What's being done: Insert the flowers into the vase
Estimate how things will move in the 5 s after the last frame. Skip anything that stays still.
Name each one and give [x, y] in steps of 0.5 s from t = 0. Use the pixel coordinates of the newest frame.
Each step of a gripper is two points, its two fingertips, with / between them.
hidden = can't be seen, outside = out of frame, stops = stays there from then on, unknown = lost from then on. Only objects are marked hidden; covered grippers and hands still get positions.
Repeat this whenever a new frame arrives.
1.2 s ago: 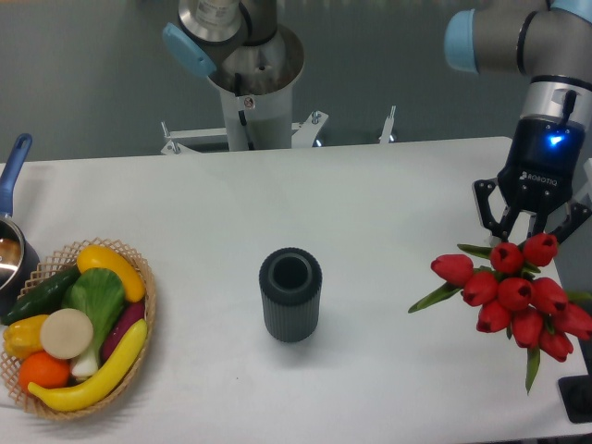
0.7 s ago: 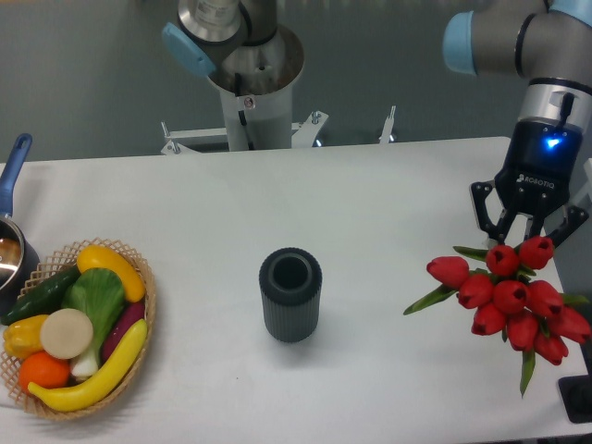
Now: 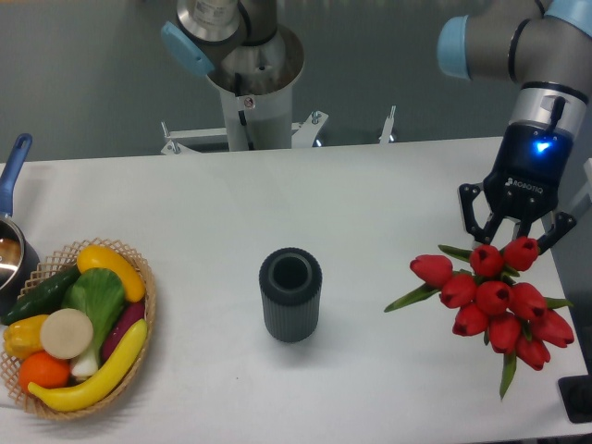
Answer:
red tulip bouquet: [492, 296] [438, 268] [374, 185] [337, 190] [301, 195] [281, 209] [281, 235] [279, 252] [272, 260] [271, 267] [270, 269]
gripper: [501, 281]/[475, 272] [442, 270]/[418, 257] [382, 212]/[359, 196] [306, 209]/[286, 191] [298, 222]/[279, 204] [296, 240]/[278, 222] [298, 261]/[281, 244] [295, 268]/[277, 252] [290, 272]/[273, 255] [306, 278]/[271, 245] [338, 270]/[291, 233]

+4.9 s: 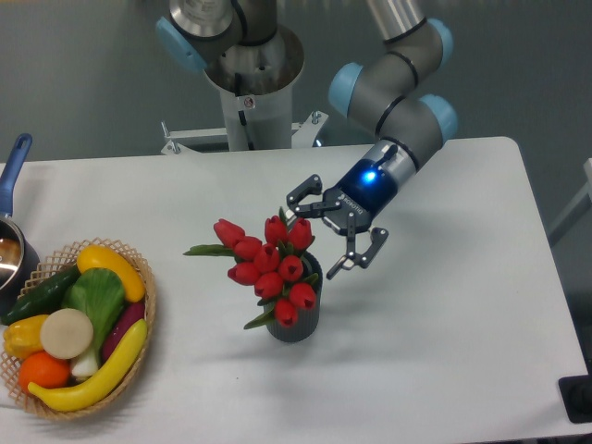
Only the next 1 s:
gripper: [329, 274]/[284, 236] [399, 248]/[347, 221] [510, 206]/[445, 194]

